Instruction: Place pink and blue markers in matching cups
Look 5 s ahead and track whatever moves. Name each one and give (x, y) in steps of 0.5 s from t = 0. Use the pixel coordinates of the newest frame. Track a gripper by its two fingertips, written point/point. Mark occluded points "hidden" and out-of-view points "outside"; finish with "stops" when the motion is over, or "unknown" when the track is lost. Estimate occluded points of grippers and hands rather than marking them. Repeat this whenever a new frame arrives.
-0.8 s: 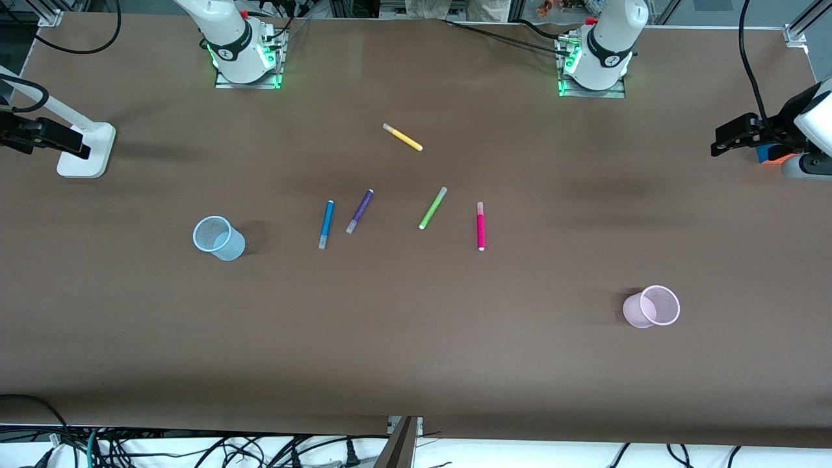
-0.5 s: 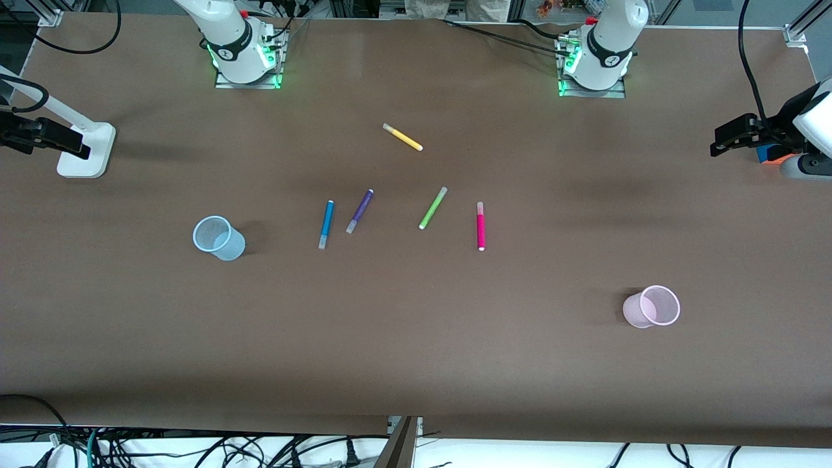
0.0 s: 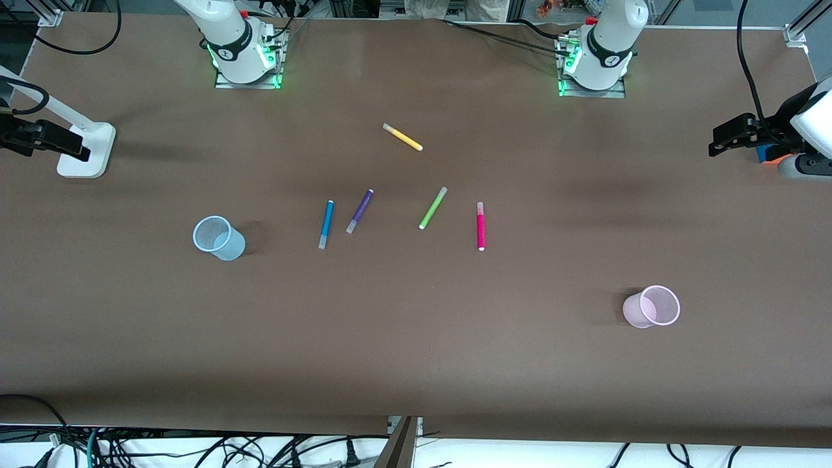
blue marker: (326, 224) (326, 224) (326, 224) (326, 224) (326, 224) (326, 224) (326, 224) (326, 224) (326, 224) (323, 227) (284, 235)
robot's left gripper: (711, 151)/(764, 155) (709, 151)/(761, 155) (664, 150)/(714, 160) (582, 155)/(627, 170) (530, 171)/(568, 186) (492, 197)/(528, 206) (476, 203)/(511, 209) (467, 209)/(497, 212) (470, 207)/(491, 209) (478, 207)/(485, 207) (485, 201)/(491, 202)
robot's right gripper: (34, 152)/(85, 157) (49, 171)/(98, 175) (102, 209)/(147, 211) (200, 241)/(241, 247) (273, 255)/(308, 266) (303, 247)/(335, 257) (303, 230)/(336, 238) (306, 233)/(334, 239) (310, 237)/(334, 242) (318, 241)/(324, 243) (286, 258)/(293, 258)

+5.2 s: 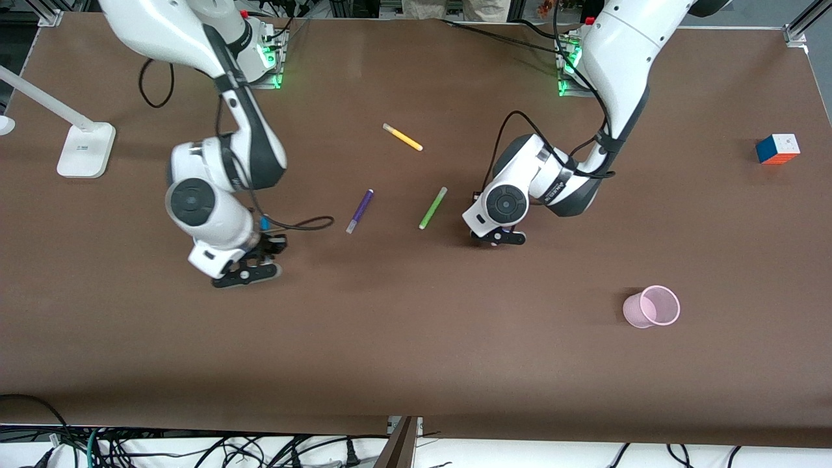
blue marker: (263, 238) hidden (208, 244) (211, 233) (211, 234) (214, 234) (216, 235) (221, 237) stops
pink marker: (497, 225) hidden hidden hidden (655, 292) (657, 303) stops
robot's left gripper: (497, 198)/(503, 199) (550, 205)/(556, 206) (627, 223)/(634, 226) (697, 243)/(703, 248) (697, 262)/(701, 268) (694, 273)/(698, 280) (682, 260)/(704, 291) (662, 242)/(706, 263) (647, 231)/(695, 234) (695, 180)/(752, 182) (673, 165)/(723, 165)
robot's right gripper: (262, 258)/(269, 257) (219, 259)/(225, 254) (213, 255)/(218, 248) (214, 230)/(215, 223) (217, 236)/(218, 229) (222, 236)/(222, 229) (219, 231)/(219, 223) (205, 246)/(208, 214) (164, 249)/(178, 218) (119, 240)/(148, 222) (85, 219)/(129, 214)

